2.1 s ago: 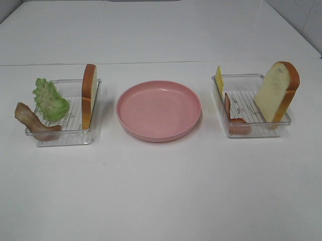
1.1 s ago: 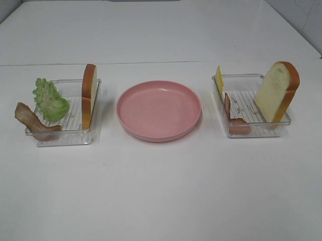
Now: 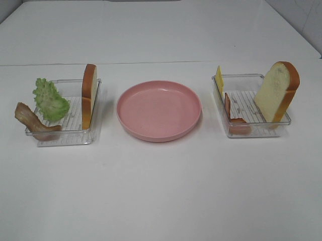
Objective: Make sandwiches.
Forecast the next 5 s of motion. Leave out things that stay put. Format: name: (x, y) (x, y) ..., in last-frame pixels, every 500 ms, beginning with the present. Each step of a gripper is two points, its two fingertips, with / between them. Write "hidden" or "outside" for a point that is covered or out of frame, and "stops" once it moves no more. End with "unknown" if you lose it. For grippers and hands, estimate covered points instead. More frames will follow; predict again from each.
white bread slice: (89, 96) (89, 96) (89, 96) (89, 96) (89, 96) (88, 97) (85, 88) (96, 63) (136, 60) (170, 92) (167, 100)
left gripper: outside outside outside outside (60, 80)/(105, 85) (71, 88)/(100, 92) (76, 80)/(88, 83) (81, 54)/(95, 57) (117, 53)/(131, 53) (153, 87)/(165, 84) (146, 96)/(166, 90)

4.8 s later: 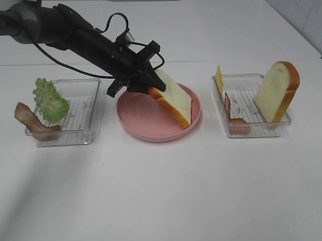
white bread slice: (170, 98) (163, 104) (159, 110) stops
green lettuce leaf: (50, 100) (50, 100) (50, 100) (50, 100) (50, 100) (50, 101) (50, 101) (51, 99) (55, 89) (90, 69) (145, 49)
left gripper: (152, 93)/(165, 90) (138, 101)/(167, 88) (115, 83)/(146, 77) (72, 70)/(108, 68) (28, 63)/(66, 64) (25, 73)/(55, 74) (29, 85)/(49, 85) (34, 92)/(45, 92) (46, 78)/(52, 78) (84, 60)/(87, 59) (139, 44)/(142, 42)

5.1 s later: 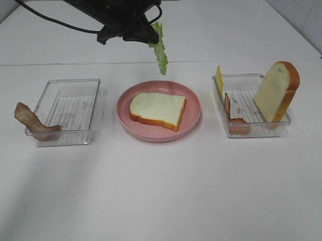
green lettuce leaf: (159, 48) (173, 79) (177, 99) (166, 103) (164, 104) stops
left gripper: (154, 43)/(158, 41) (169, 74)/(172, 71) (169, 94)/(173, 92) (145, 94)/(157, 94) (101, 79)/(130, 79) (40, 54)/(74, 53) (0, 46)/(27, 44) (0, 88)/(6, 85) (2, 109)/(29, 105) (11, 117)/(39, 113) (21, 118)/(34, 119)

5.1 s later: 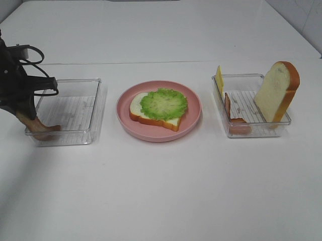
brown bacon strip: (36, 123) (39, 117) (67, 93) (128, 71) (170, 84) (169, 95) (162, 98) (160, 100) stops
left gripper: (22, 118)/(34, 119) (31, 110)/(36, 111) (62, 85)/(66, 84) (126, 63)/(130, 60) (167, 76)/(170, 73) (160, 89)/(164, 87) (142, 92)/(161, 83) outside outside outside outside

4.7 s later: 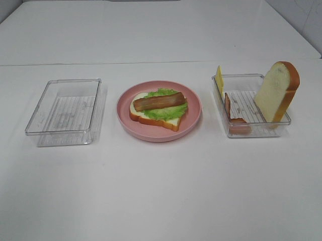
reddish bacon strip: (235, 117) (235, 117) (235, 117) (235, 117) (235, 117) (235, 117) (235, 117) (235, 117) (233, 109) (206, 64) (176, 54)
right gripper: outside outside outside (269, 68)/(301, 77) (257, 67)/(286, 78) (238, 76)/(264, 84) (227, 94)/(249, 98) (219, 106)/(234, 107) (224, 90)/(227, 92) (214, 45)/(217, 48) (183, 31)/(186, 35)

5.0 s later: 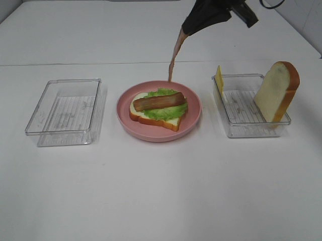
reddish bacon strip: (176, 54) (134, 70) (141, 86) (136, 83) (129, 83) (135, 90) (154, 101) (162, 105) stops
right gripper: (183, 31)/(186, 35) (138, 52)/(140, 55) (148, 71)/(150, 74) (138, 62)/(141, 66) (131, 62)/(134, 66) (143, 74)/(146, 77) (164, 88)/(173, 92) (169, 85)/(191, 89) (183, 71)/(211, 73) (198, 70)/(224, 72) (208, 75)/(229, 77)

